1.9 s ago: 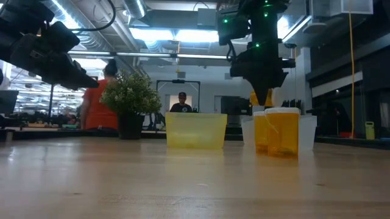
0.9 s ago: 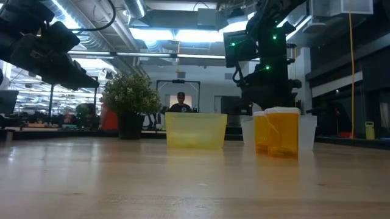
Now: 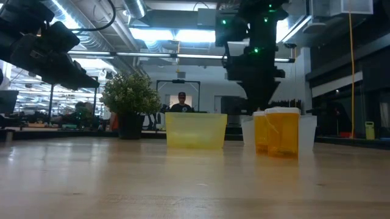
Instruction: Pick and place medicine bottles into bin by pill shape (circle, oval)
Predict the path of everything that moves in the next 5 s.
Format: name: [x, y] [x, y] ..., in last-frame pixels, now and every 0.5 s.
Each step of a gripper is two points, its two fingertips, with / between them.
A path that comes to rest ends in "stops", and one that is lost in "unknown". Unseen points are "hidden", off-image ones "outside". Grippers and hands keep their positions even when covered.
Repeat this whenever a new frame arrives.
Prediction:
robot's right gripper: [251, 116]/[260, 113] [256, 111]/[266, 110] [266, 105]/[279, 106] [262, 100]/[276, 105] [262, 101]/[277, 105] [269, 108]/[283, 110] [262, 107]/[277, 109] [260, 106]/[276, 109] [259, 105]/[275, 109] [256, 105]/[279, 109] [262, 128]/[288, 128]

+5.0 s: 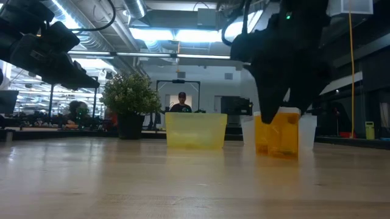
amber pill bottle with white cap: [283, 133] [277, 111] [272, 90] [270, 76] [281, 93] [276, 109] [276, 123] [278, 129] [280, 132] stops
robot's right gripper: [262, 128]/[288, 128] [262, 131]/[288, 130] [269, 126]/[288, 127] [259, 69]/[274, 66] [266, 91]/[278, 84] [266, 116]/[277, 108] [261, 116]/[275, 108] [257, 114]/[272, 105] [233, 82]/[254, 82] [244, 97]/[270, 100] [247, 114]/[273, 115]

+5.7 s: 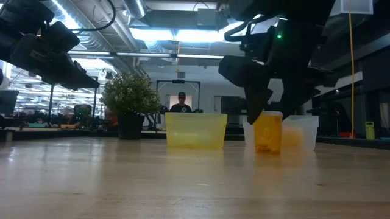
amber pill bottle with white cap: [268, 133] [266, 107] [264, 82] [276, 102] [273, 106] [270, 110] [269, 112] [270, 129] [270, 134] stops
robot's right gripper: [247, 127]/[273, 126] [244, 120]/[264, 119] [253, 74]/[269, 69] [262, 101]/[277, 94] [255, 107]/[272, 100] [255, 108]/[273, 101] [255, 109]/[273, 102] [254, 110]/[275, 101] [261, 107]/[280, 97] [283, 90]/[294, 77] [285, 43]/[298, 38]

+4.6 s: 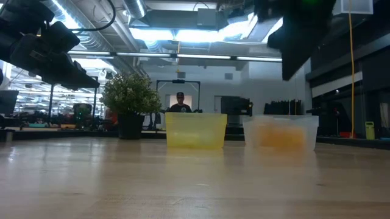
robot's right gripper: [283, 86]/[293, 73] [289, 42]/[303, 40] [285, 60]/[297, 74] [272, 13]/[263, 36] [276, 41]/[269, 57] [290, 54]/[282, 67] [295, 80]/[291, 89] stops

